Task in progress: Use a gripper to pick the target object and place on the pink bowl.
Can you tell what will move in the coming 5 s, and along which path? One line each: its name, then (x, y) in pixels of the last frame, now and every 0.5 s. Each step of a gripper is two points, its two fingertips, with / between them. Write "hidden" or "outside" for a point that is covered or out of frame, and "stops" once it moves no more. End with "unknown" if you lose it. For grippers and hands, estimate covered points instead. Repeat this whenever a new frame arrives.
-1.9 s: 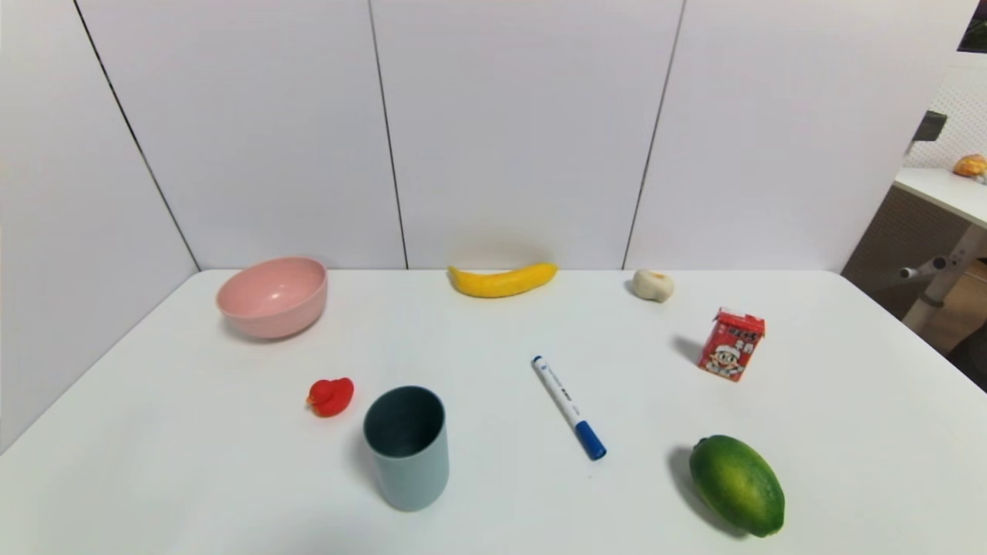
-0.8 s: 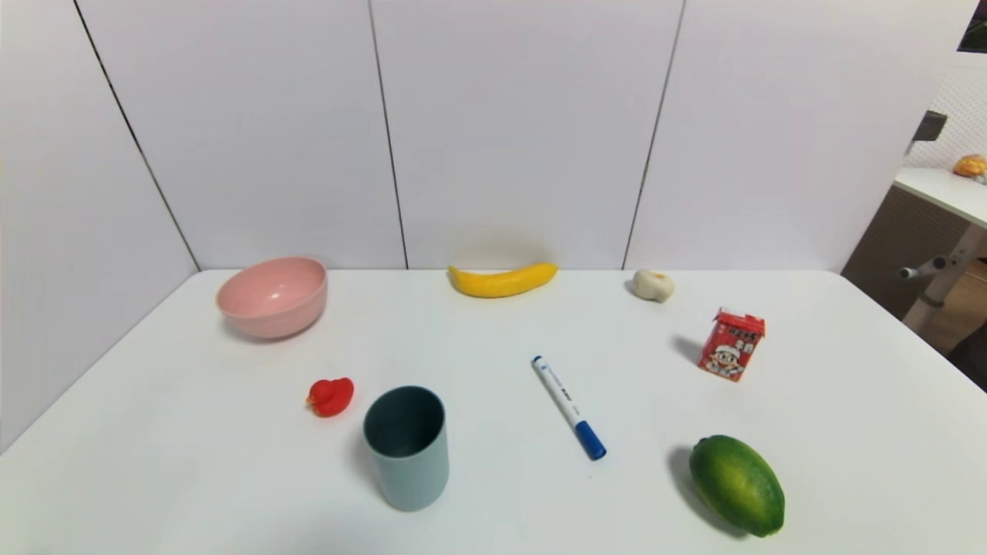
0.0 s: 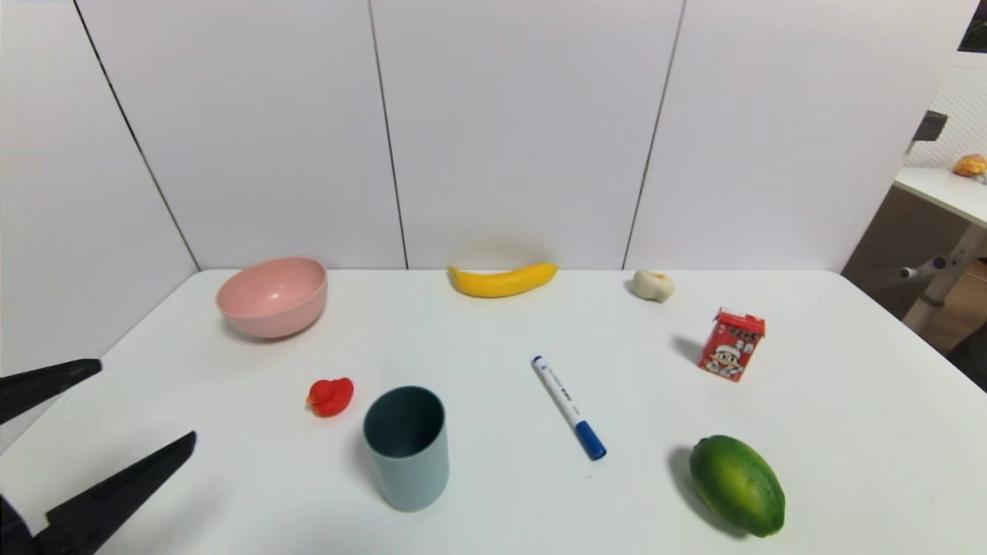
robot's left gripper: (76, 343)/(177, 412) (261, 318)/(337, 383) (327, 342)/(395, 414) (363, 375)/(409, 431) (395, 396)/(397, 398) (387, 382)/(406, 404) (379, 370)/(427, 421) (379, 372)/(438, 432) (389, 377)/(451, 440) (393, 397)/(454, 459) (407, 404)/(451, 447)

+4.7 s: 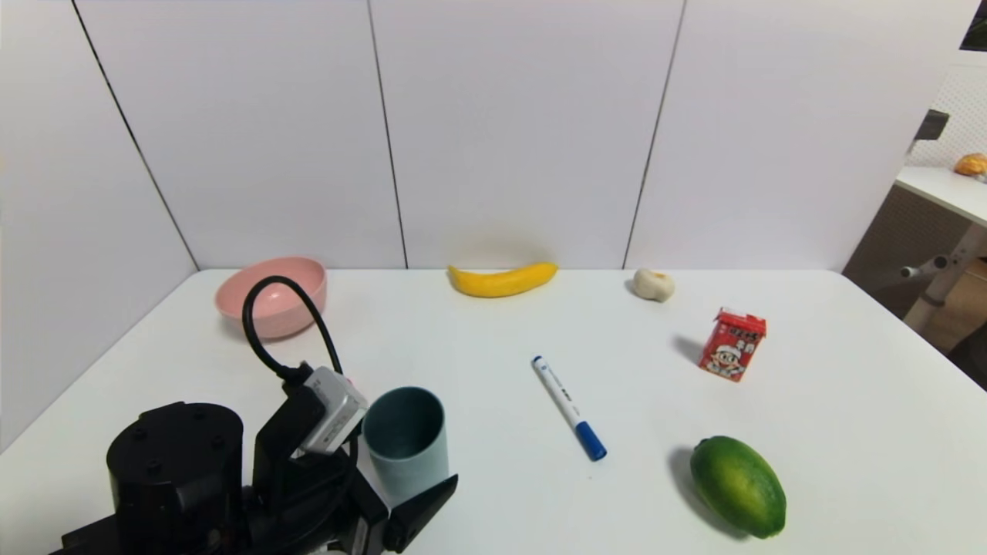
blue-gray cup: (407, 447) (411, 446) (391, 348) (295, 257) (256, 236) (267, 255) (280, 273) stops
robot's left gripper: (394, 400)/(454, 462) (410, 405)/(451, 445) (402, 331)/(447, 362) (263, 200)/(316, 209) (223, 209)/(272, 212) (246, 235)/(295, 236) (239, 217)/(298, 219) (119, 105)/(211, 109) outside/(81, 272) outside/(63, 528) outside

